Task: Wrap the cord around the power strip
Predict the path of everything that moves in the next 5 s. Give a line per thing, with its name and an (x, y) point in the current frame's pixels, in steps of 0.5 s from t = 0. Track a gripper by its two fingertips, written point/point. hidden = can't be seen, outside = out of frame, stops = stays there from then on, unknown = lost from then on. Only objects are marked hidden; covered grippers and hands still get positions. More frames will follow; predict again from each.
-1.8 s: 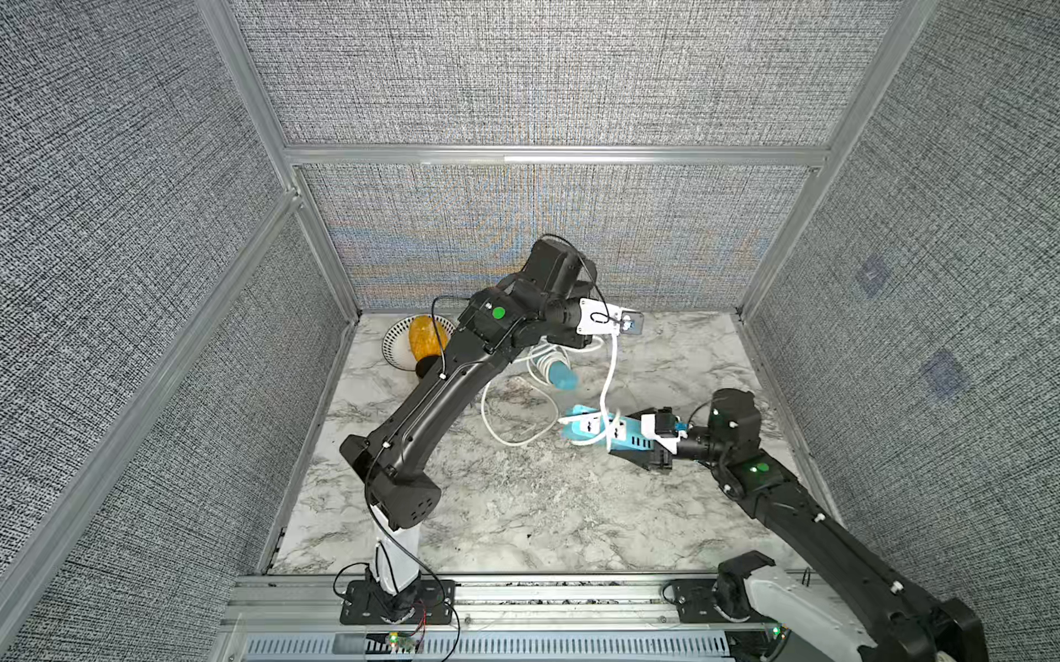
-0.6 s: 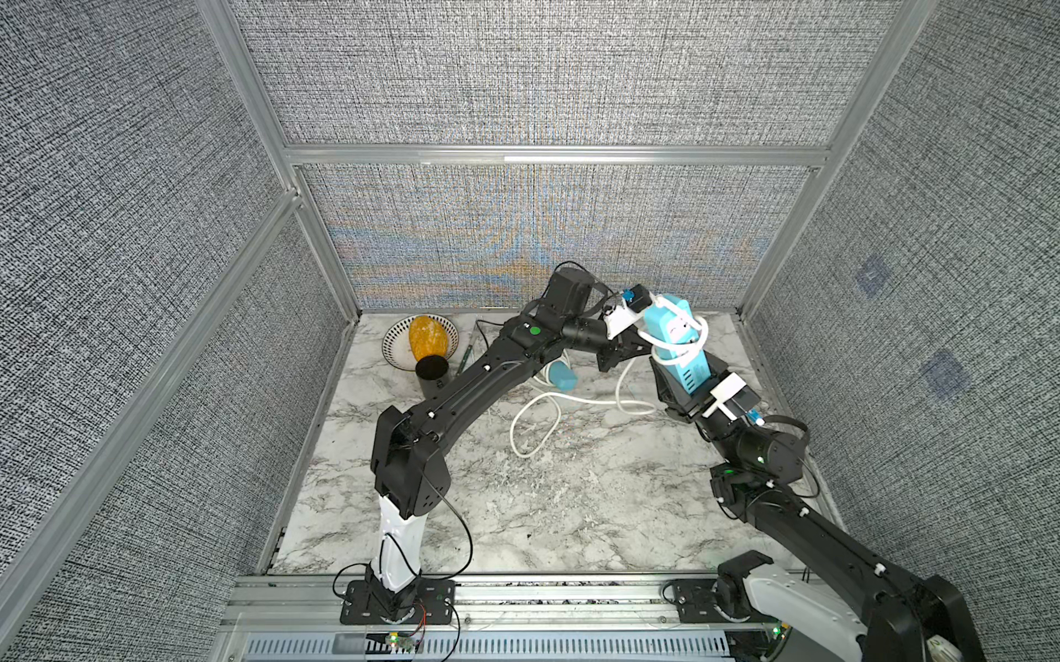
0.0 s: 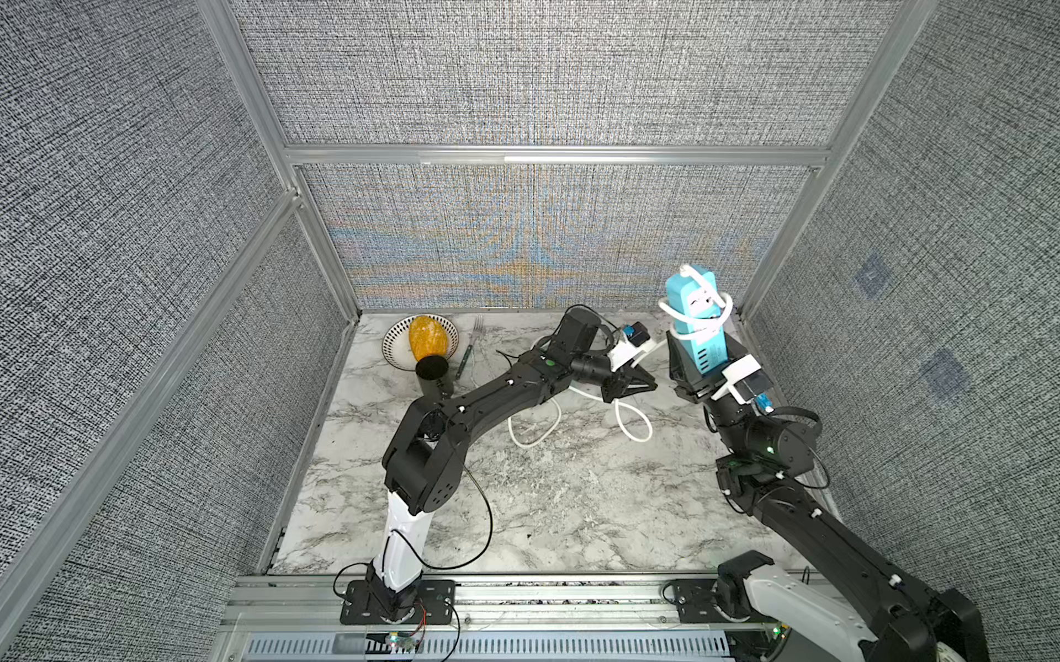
blue power strip: (697, 321) (715, 310) (734, 300) (691, 324) (618, 396) (634, 405) (658, 369) (679, 343) (703, 305) (695, 296) (678, 318)
white power cord: (628, 364) (633, 354) (638, 344) (608, 349) (588, 374) (593, 374) (616, 364) (649, 356) (677, 332) (664, 339) (638, 363)
robot's left gripper: (654, 381)/(656, 387) (640, 403)/(641, 405) (598, 364)/(599, 367) (592, 342)/(593, 345) (607, 323)/(607, 326) (605, 327)/(605, 330) (629, 346)/(631, 352) (648, 360)/(650, 366) (660, 379)/(662, 384) (633, 365)/(635, 369) (616, 338)/(617, 342)
robot's right gripper: (672, 330)/(701, 314) (708, 294)/(740, 290) (715, 320)/(744, 317) (682, 348)/(705, 342) (622, 417)/(629, 396) (627, 427)/(630, 399) (642, 387)/(656, 359) (659, 355)/(682, 336) (685, 317)/(714, 308) (697, 316)/(725, 308) (680, 343)/(703, 331)

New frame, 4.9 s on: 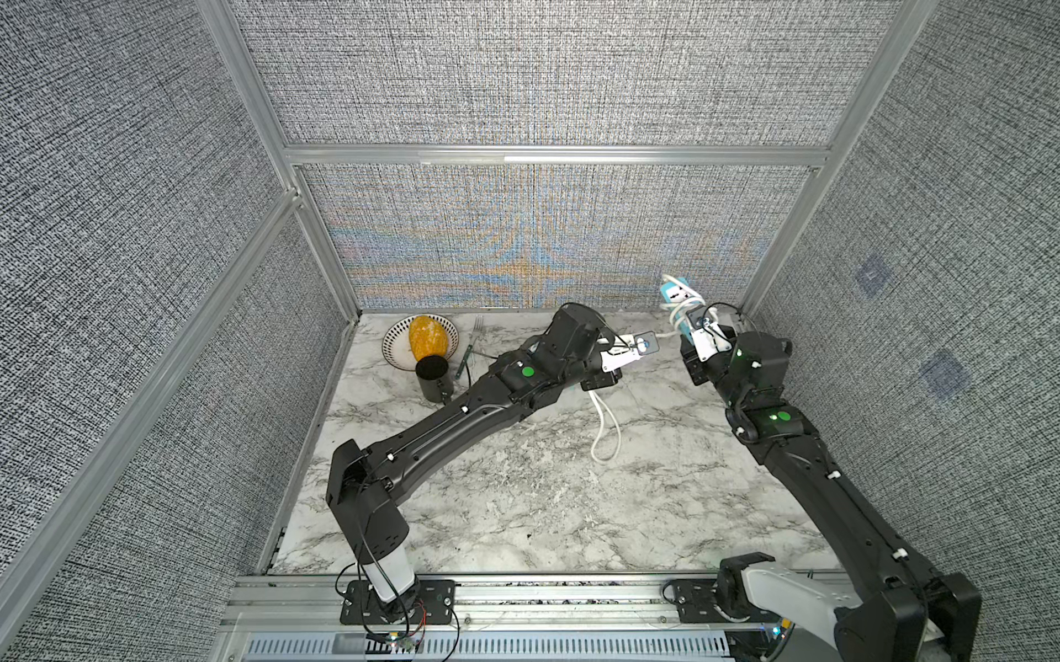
blue power strip: (684, 308) (654, 357) (632, 399) (644, 407) (663, 388) (685, 352) (711, 306) (690, 321) (643, 378) (636, 412) (654, 396)
white power cord: (644, 359) (614, 378) (592, 394) (601, 397) (621, 393) (643, 382) (661, 361) (641, 362) (602, 378) (615, 396) (635, 389)
robot's left gripper: (619, 345)/(620, 349) (617, 316)/(617, 320) (633, 341)/(631, 348) (630, 343)/(630, 353) (627, 371)/(628, 380) (624, 392)/(626, 399) (617, 414)/(618, 416) (608, 368)/(609, 371) (624, 342)/(624, 346) (628, 342)/(628, 347) (642, 345)/(643, 353)
robot's right gripper: (684, 336)/(708, 325) (648, 384)/(663, 365) (628, 422)/(630, 395) (637, 430)/(637, 398) (649, 406)/(660, 376) (667, 364)/(690, 341) (692, 325)/(721, 313) (686, 343)/(710, 331) (642, 402)/(652, 382) (634, 435)/(635, 407) (644, 412)/(652, 381)

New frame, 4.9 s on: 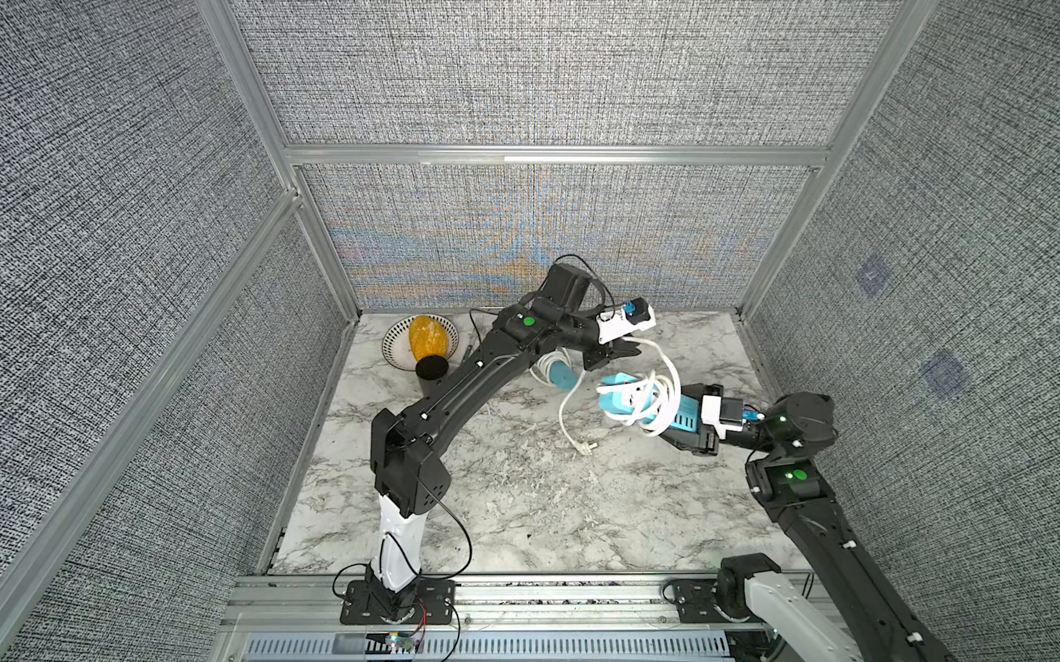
blue power strip: (651, 404) (664, 367) (677, 329) (682, 312) (687, 311) (700, 295) (712, 291) (691, 321) (650, 359) (630, 391) (626, 405)
white power cord: (631, 396) (651, 362) (671, 328) (680, 314) (683, 318) (691, 308) (694, 297) (673, 319) (637, 351) (615, 379) (610, 391)
robot's left gripper: (637, 344)/(638, 352) (641, 381)/(643, 387) (644, 394)/(649, 405) (668, 377)/(681, 407) (690, 380)/(703, 409) (675, 416)/(677, 419) (624, 395)/(625, 397) (587, 361)/(588, 364) (585, 323)/(586, 326) (607, 318)/(607, 321) (618, 338)/(617, 341)
robot's right gripper: (642, 422)/(647, 391) (661, 359)/(682, 334) (672, 333)/(696, 313) (667, 331)/(689, 309) (673, 327)/(696, 303) (686, 317)/(713, 296) (701, 313)/(729, 302) (692, 345)/(715, 336) (651, 380)/(668, 364) (620, 419)/(627, 397) (621, 430)/(625, 403)

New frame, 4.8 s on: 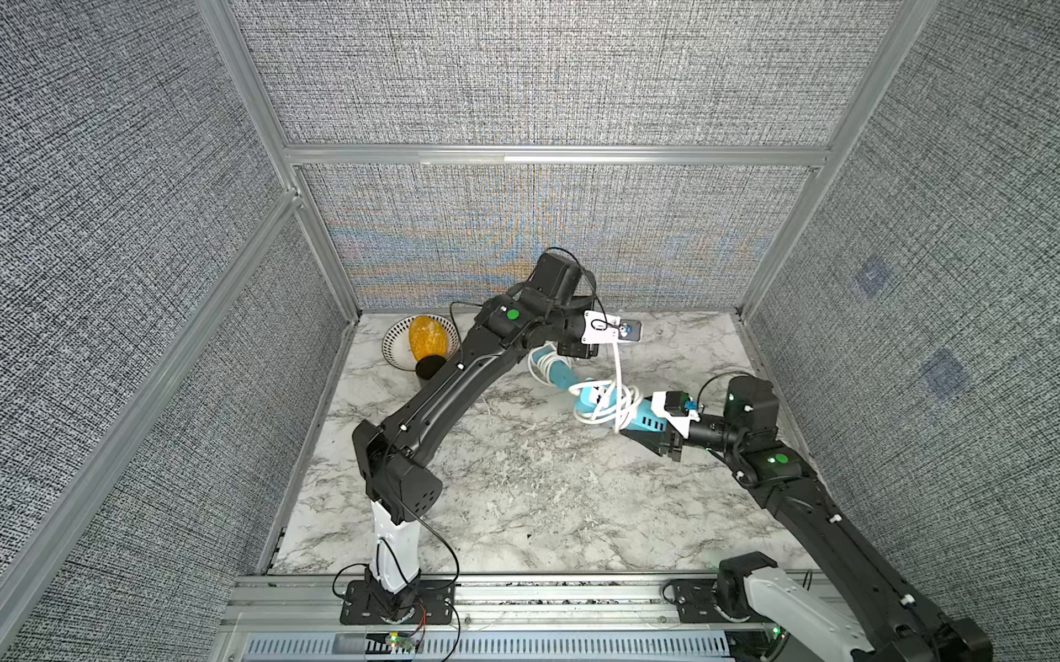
blue power strip: (623, 409) (630, 398) (638, 388) (648, 381) (655, 387) (653, 389) (636, 396) (623, 399) (609, 402) (596, 407) (581, 414)
white power cord: (606, 396) (615, 385) (624, 375) (638, 367) (647, 375) (646, 381) (631, 389) (620, 393) (608, 399) (595, 403) (578, 411)
robot's left gripper: (608, 328)/(607, 331) (632, 349)/(632, 354) (646, 348)/(647, 356) (633, 361)/(635, 365) (623, 385)/(626, 387) (621, 407)/(624, 409) (611, 420)/(615, 423) (595, 428)/(598, 431) (580, 436)/(584, 440) (564, 427)/(572, 432) (540, 404)/(549, 409)
robot's right gripper: (620, 432)/(624, 406) (619, 424)/(626, 395) (625, 408)/(638, 380) (638, 393)/(659, 374) (644, 403)/(666, 394) (643, 407)/(665, 404) (628, 414)/(649, 412) (617, 423)/(637, 420) (606, 427)/(627, 422) (598, 431)/(617, 426) (583, 438)/(601, 431)

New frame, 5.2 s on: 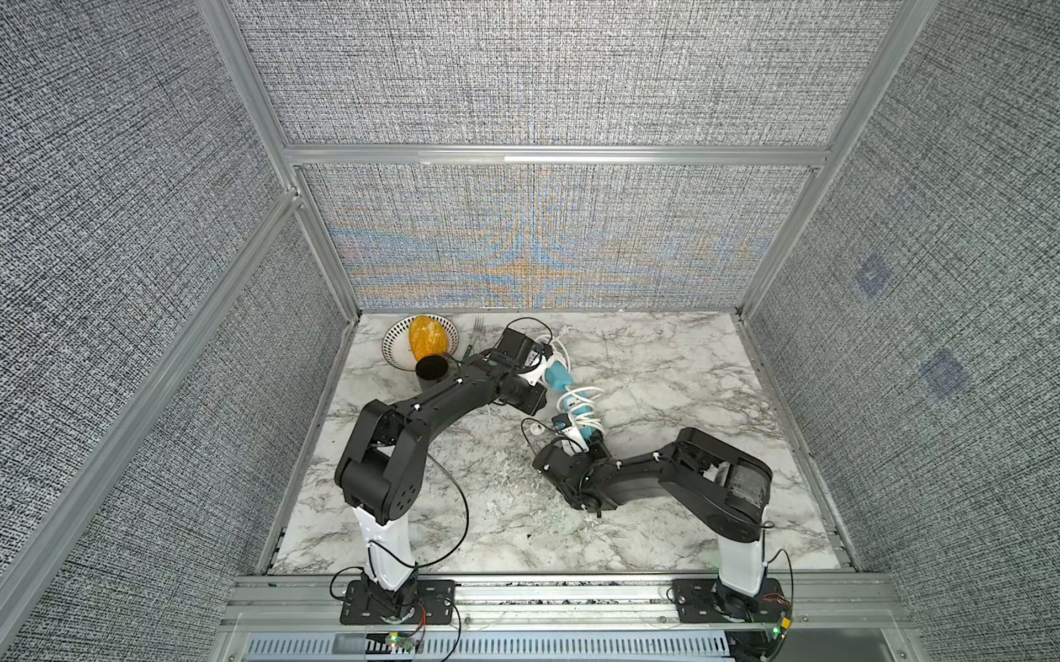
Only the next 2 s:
robot's left gripper: (535, 400)/(545, 405) (529, 389)/(539, 394) (521, 379)/(532, 385) (484, 365)/(496, 370) (400, 402)/(431, 402)
robot's right gripper: (580, 442)/(598, 435) (573, 455)/(604, 440) (569, 482)/(604, 460) (585, 438)/(626, 417) (670, 392)/(711, 392)

